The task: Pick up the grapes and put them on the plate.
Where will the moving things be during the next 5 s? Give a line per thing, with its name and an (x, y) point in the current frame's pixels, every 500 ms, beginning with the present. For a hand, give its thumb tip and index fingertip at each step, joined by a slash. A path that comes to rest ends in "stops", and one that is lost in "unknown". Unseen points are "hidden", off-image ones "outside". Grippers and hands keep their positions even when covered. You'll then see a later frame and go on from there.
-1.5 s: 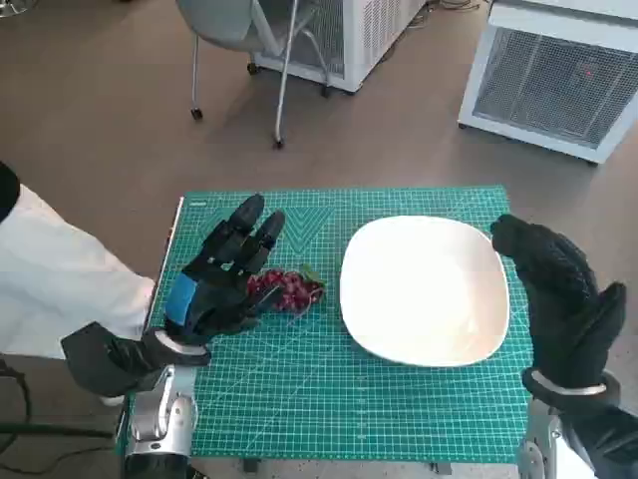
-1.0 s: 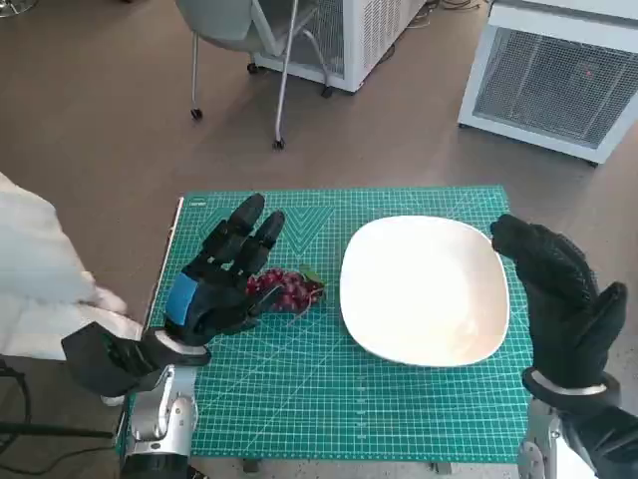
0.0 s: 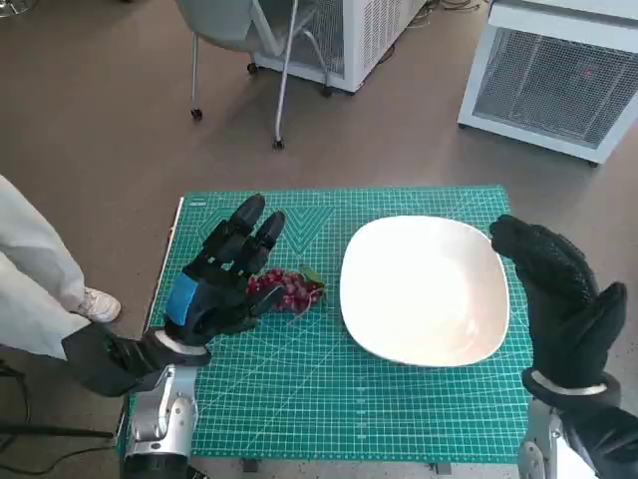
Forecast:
left robot hand: (280, 289)/(280, 214) (278, 297)/(288, 229) (275, 305)/(297, 244) (273, 313)/(305, 259) (274, 311)/(300, 258) (275, 309)/(295, 256) (277, 312)/(295, 264) (276, 312)/(295, 265) (277, 311)/(296, 265) (277, 307)/(296, 264) (279, 304)/(297, 268)

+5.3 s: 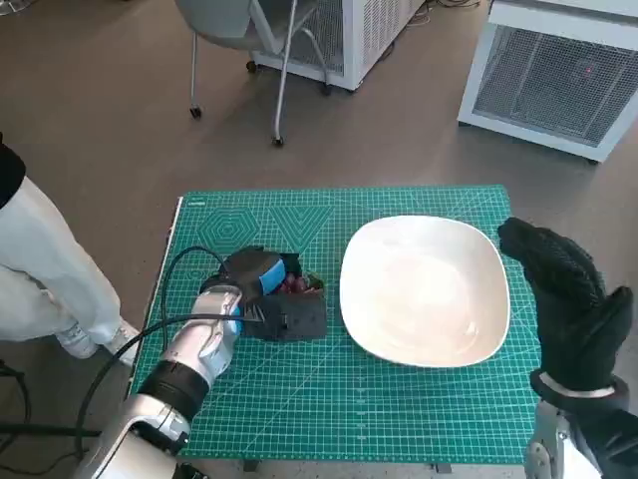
bunch of red grapes: (280, 288) (280, 288) (280, 285) (286, 273) (289, 263) (288, 258) (349, 263) (410, 268) (447, 270) (445, 272) (441, 287)
left robot hand: (279, 304)/(298, 270) (279, 304)/(298, 270) (279, 301)/(299, 267) (284, 286)/(308, 252) (285, 274)/(314, 239) (282, 268)/(314, 233) (338, 272)/(373, 237) (395, 275)/(433, 242) (428, 275)/(468, 245) (424, 280)/(469, 243) (423, 292)/(470, 237)
right robot hand: (625, 289)/(503, 229) (624, 289)/(503, 229) (624, 288)/(502, 228) (623, 287)/(502, 227) (622, 286)/(501, 227) (621, 286)/(500, 227) (626, 291)/(504, 229) (631, 296)/(507, 231) stops

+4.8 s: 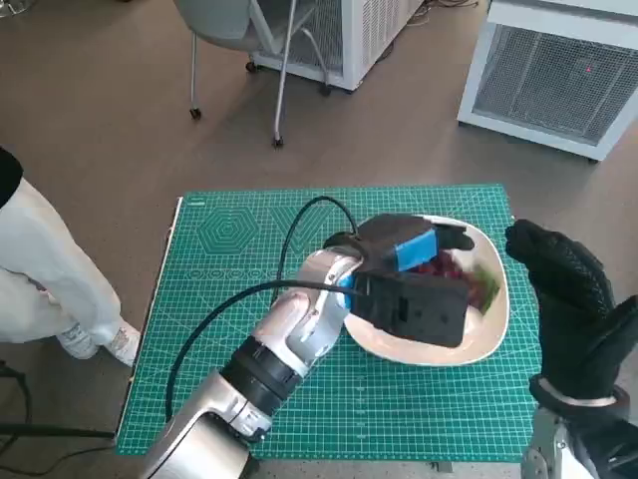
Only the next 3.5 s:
bunch of red grapes: (443, 278) (438, 300) (436, 313) stops
left robot hand: (421, 290)/(472, 243) (427, 294)/(468, 227) (404, 274)/(425, 191) (336, 241)/(335, 166) (280, 250)/(283, 189) (263, 267)/(268, 197) (266, 282)/(268, 204) (273, 284)/(267, 207)
right robot hand: (636, 297)/(510, 231) (633, 298)/(508, 231) (632, 298)/(507, 232) (629, 297)/(504, 230) (622, 294)/(499, 229) (620, 293)/(499, 229) stops

